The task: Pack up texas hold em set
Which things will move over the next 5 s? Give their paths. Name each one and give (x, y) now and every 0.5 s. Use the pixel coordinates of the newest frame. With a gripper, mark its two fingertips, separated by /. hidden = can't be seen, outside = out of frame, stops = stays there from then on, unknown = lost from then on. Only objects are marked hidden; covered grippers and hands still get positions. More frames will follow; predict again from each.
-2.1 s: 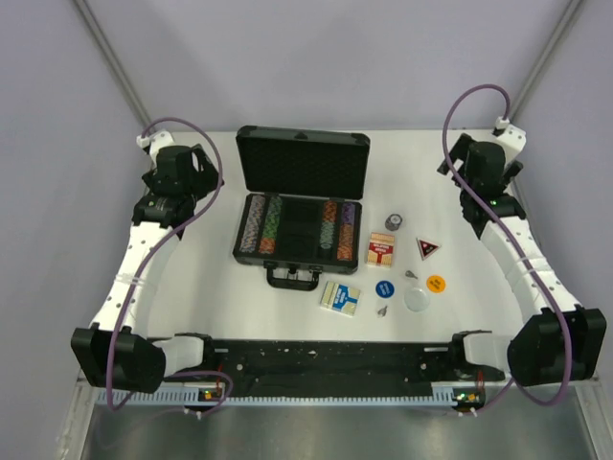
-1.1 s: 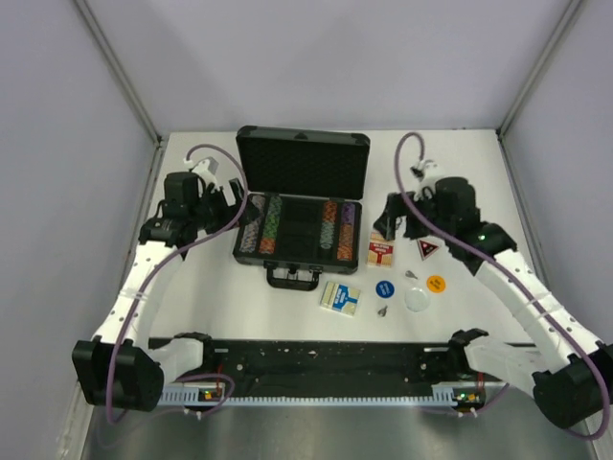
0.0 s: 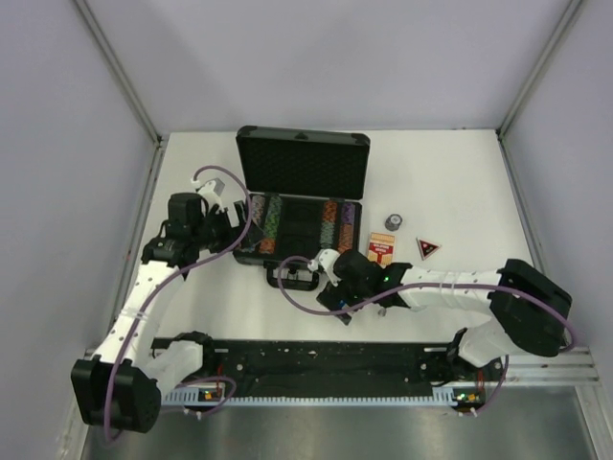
blue card deck box: (340, 298) (340, 298) (340, 298) (340, 300) (340, 302) (325, 276) (320, 264) (317, 259) (303, 231) (303, 204) (305, 204)
robot's left gripper: (239, 241)/(265, 235) (240, 241)/(266, 235) (242, 242)/(268, 236) (246, 246)/(271, 240) (246, 248)/(271, 242) (283, 258)/(302, 257) (308, 265)/(318, 262) (316, 261)/(319, 260) (286, 227)/(291, 225) (294, 199)/(299, 197) (296, 201)/(301, 199)
robot's right gripper: (334, 312)/(351, 285) (326, 307)/(339, 285) (328, 315)/(345, 289) (328, 316)/(347, 292) (332, 310)/(346, 294) (319, 284)/(334, 266) (319, 280)/(334, 263) (316, 281)/(336, 257) (326, 254)/(356, 232) (355, 241)/(390, 228) (367, 239)/(404, 227)

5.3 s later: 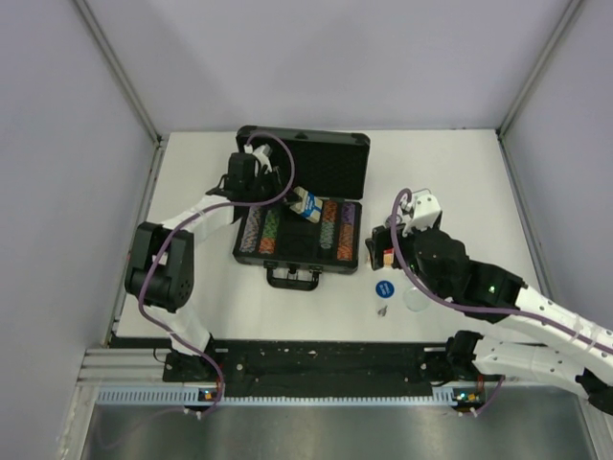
robot's left gripper: (296, 201)/(301, 199) (281, 201)/(305, 193) (289, 202)/(301, 198) (290, 204)/(301, 201) (281, 204)/(293, 202) (286, 212)/(291, 211) (285, 213)/(295, 210) (271, 200)/(288, 194) (253, 210)/(275, 204) (240, 220)/(263, 213) (239, 226)/(262, 218)
robot's right gripper: (368, 238)/(405, 227) (369, 237)/(406, 227) (370, 242)/(406, 231) (372, 243)/(409, 233) (372, 243)/(409, 233) (373, 243)/(409, 233) (371, 244)/(407, 234) (379, 250)/(405, 248) (374, 253)/(407, 257) (368, 241)/(400, 245) (369, 248)/(400, 252)

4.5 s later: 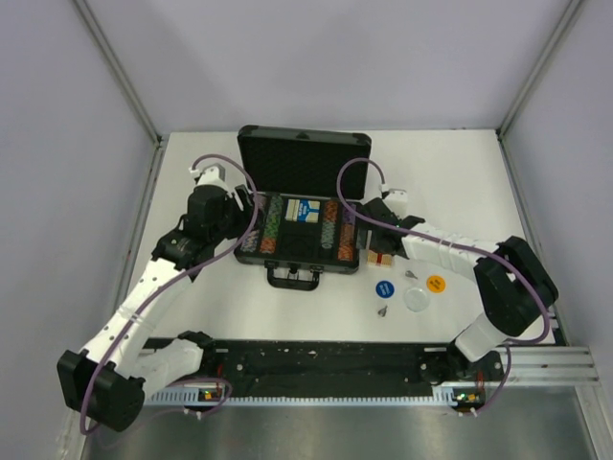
red card deck box: (380, 249) (381, 249) (372, 249) (347, 246) (325, 248) (316, 251) (307, 243) (298, 236) (297, 237) (298, 241) (298, 243)
robot's left gripper: (240, 220)/(263, 213) (239, 226)/(262, 218) (243, 230)/(266, 223) (280, 208)/(301, 203) (310, 233)/(324, 227) (314, 247)/(319, 244) (304, 239)/(307, 237) (282, 229)/(287, 227) (288, 235)/(293, 233) (292, 236)/(296, 234) (280, 244)/(294, 238)
robot's right gripper: (368, 241)/(400, 245) (369, 249)/(400, 253) (370, 251)/(391, 253) (355, 249)/(373, 240) (326, 264)/(339, 247) (319, 265)/(331, 247) (311, 265)/(332, 241) (327, 250)/(355, 234) (334, 248)/(365, 239) (334, 249)/(365, 241) (335, 252)/(365, 244)

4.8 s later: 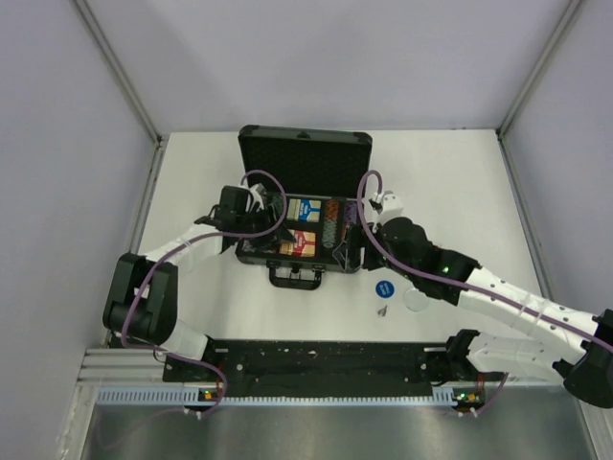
clear round dealer button: (417, 299) (417, 299) (417, 299) (417, 299) (417, 299) (417, 299) (417, 299) (417, 301) (380, 247) hidden hidden
robot's left gripper: (283, 245)/(295, 240) (275, 240)/(290, 236) (283, 243)/(287, 242) (280, 243)/(289, 241) (274, 223)/(286, 220) (271, 230)/(284, 226) (272, 229)/(285, 225) (265, 227)/(286, 221) (232, 212)/(263, 203) (205, 211)/(238, 197) (200, 217)/(233, 202)
robot's right gripper: (335, 251)/(365, 244) (335, 253)/(366, 246) (339, 254)/(370, 248) (340, 253)/(372, 249) (365, 263)/(397, 268) (397, 285)/(430, 299) (405, 293)/(435, 308) (408, 294)/(429, 303) (372, 234)/(393, 240) (307, 208)/(328, 204) (295, 212)/(313, 205)

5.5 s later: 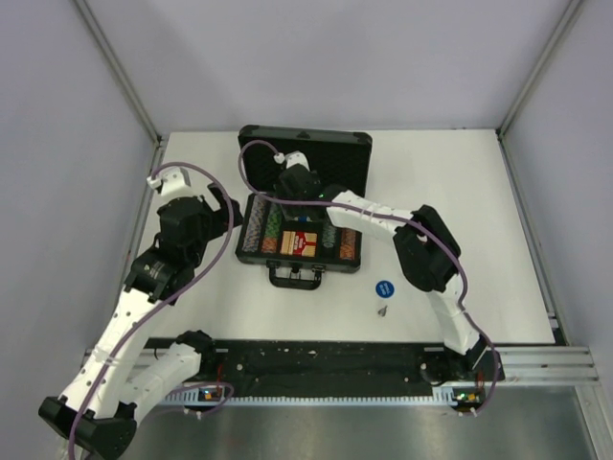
red and black triangular marker: hidden (426, 248) (426, 248) (426, 248) (426, 248) (426, 248) (424, 249) (423, 249) (420, 251) (417, 253) (365, 237)
robot's right gripper: (289, 209)/(310, 201) (293, 202)/(323, 192) (390, 207)/(427, 213) (424, 239)/(456, 252) (415, 244)/(446, 255) (411, 240)/(443, 243) (407, 242)/(438, 245) (409, 248)/(437, 250) (409, 247)/(437, 248) (412, 249)/(432, 249) (368, 236)/(388, 233)

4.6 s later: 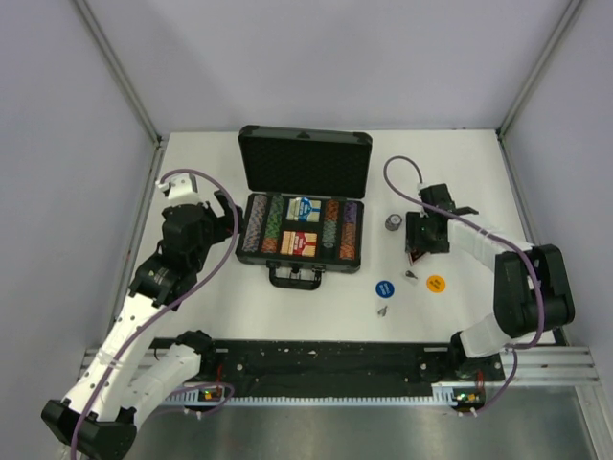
red and black triangular marker: (417, 254) (346, 231) (293, 252) hidden (294, 246) stops
robot's left gripper: (205, 220)/(239, 208) (194, 218)/(228, 205) (163, 234)/(197, 213) (155, 243)/(188, 221) (153, 244)/(186, 221) (154, 243)/(188, 221) (181, 227)/(216, 213) (209, 221)/(243, 213) stops
robot's right gripper: (409, 250)/(429, 251) (342, 232)/(362, 226) (283, 248)/(301, 238) (286, 249)/(299, 231) (289, 251)/(297, 230) (284, 250)/(297, 224) (324, 225)/(354, 206) (369, 279)/(403, 274) (371, 285)/(399, 283) (376, 285)/(399, 285) (374, 285)/(392, 285)

